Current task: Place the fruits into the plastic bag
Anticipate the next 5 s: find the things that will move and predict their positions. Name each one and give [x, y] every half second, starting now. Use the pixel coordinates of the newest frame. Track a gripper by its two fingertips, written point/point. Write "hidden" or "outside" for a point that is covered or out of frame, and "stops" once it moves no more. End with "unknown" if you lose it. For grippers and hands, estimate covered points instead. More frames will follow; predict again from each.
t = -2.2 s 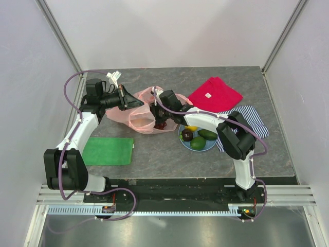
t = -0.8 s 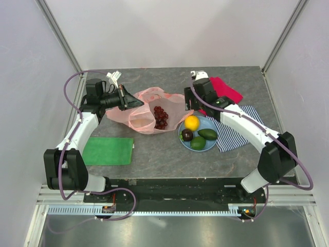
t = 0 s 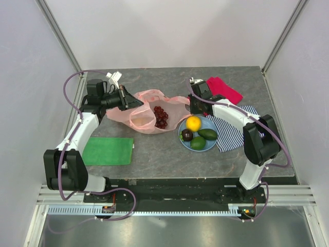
pink plastic bag: [149, 112] [149, 114] [148, 116] [148, 116] [149, 116] [155, 109] [157, 91] [157, 90] [158, 87] stops
robot's left gripper: [143, 103]/[143, 103] [116, 96]/[130, 97] [127, 131]/[138, 134] [133, 136]/[141, 139] [145, 138]/[150, 140] [146, 125]/[146, 125] [125, 85]/[125, 85] [127, 90]/[127, 90] [129, 94]/[129, 94] stops
robot's right gripper: [192, 111]/[192, 111] [189, 107]/[189, 107] [188, 105]/[188, 105] [188, 106]/[188, 106] [188, 106]/[188, 106] [188, 96]/[188, 96] [194, 58]/[194, 58] [186, 71]/[197, 69] [194, 79]/[212, 76] [194, 115]/[211, 115] [186, 122]/[202, 121]

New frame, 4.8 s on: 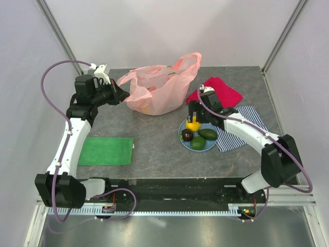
yellow-orange citrus fruit: [193, 123] [194, 124] [194, 123] [194, 113] [180, 84] [158, 75] [156, 92] [159, 95] [159, 96] hidden hidden
robot's right gripper: [188, 119]/[204, 118] [188, 125]/[202, 124] [188, 124]/[201, 124] [192, 115]/[205, 114] [171, 88]/[185, 84] [150, 80]/[163, 76] [153, 97]/[165, 94] [156, 103]/[169, 99] [155, 103]/[169, 99] [151, 97]/[166, 93] [151, 89]/[165, 85]

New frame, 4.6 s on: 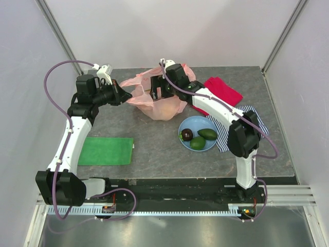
dark purple mangosteen: [187, 135] [187, 135] [187, 135] [187, 135] [187, 135] [187, 135] [186, 135] [186, 134] [182, 130] [171, 114] [158, 92]
round green lime: [198, 143] [198, 143] [198, 143] [198, 143] [198, 143] [198, 143] [198, 143] [198, 143] [196, 142] [193, 140] [192, 139]
robot's right gripper: [151, 95]/[166, 91] [152, 88]/[166, 83] [165, 100]/[179, 92] [185, 112]/[202, 110] [195, 121]/[212, 122] [181, 132]/[196, 130] [181, 136]/[195, 134] [182, 136]/[194, 134] [179, 131]/[191, 127] [168, 123]/[177, 116] [155, 96]/[166, 92]

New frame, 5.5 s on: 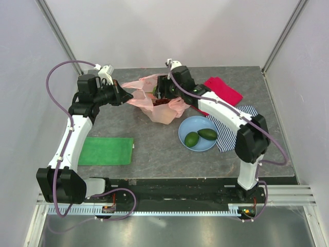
robot's right gripper: [155, 94]/[166, 92] [153, 114]/[164, 112] [152, 116]/[167, 113] [153, 116]/[167, 112] [151, 104]/[164, 100] [157, 111]/[167, 102] [186, 123]/[201, 119] [191, 132]/[205, 136] [190, 133]/[203, 140] [188, 133]/[200, 140] [187, 132]/[197, 138]

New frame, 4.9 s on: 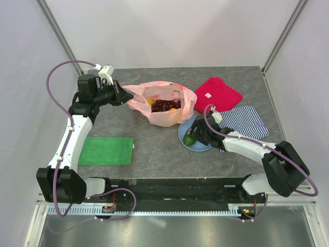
round green lime: [190, 139] [189, 137] [192, 136] [180, 134] [165, 105] [165, 104] hidden hidden hidden hidden [166, 117]
robot's right gripper: [187, 132]/[197, 138] [186, 132]/[195, 137] [190, 129]/[199, 134] [176, 132]/[186, 132] [162, 102]/[173, 100] [159, 95]/[171, 93] [162, 107]/[172, 105] [161, 116]/[171, 113] [160, 118]/[171, 114] [158, 118]/[171, 114] [154, 104]/[167, 99]

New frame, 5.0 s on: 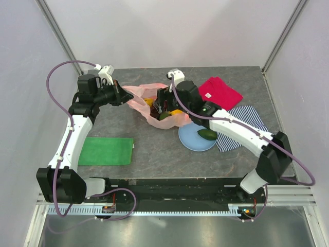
dark green avocado: [207, 134] [207, 134] [207, 134] [207, 134] [207, 134] [207, 133] [207, 128] [210, 107] [189, 95] [161, 99] hidden
robot's right gripper: [154, 103]/[167, 98] [181, 92]/[196, 88] [211, 117]/[225, 119] [202, 132]/[217, 131] [202, 135]/[216, 130] [201, 134]/[213, 130] [200, 132]/[212, 128] [209, 114]/[222, 114] [183, 102]/[195, 99] [159, 103]/[171, 98] [173, 102]/[185, 99]

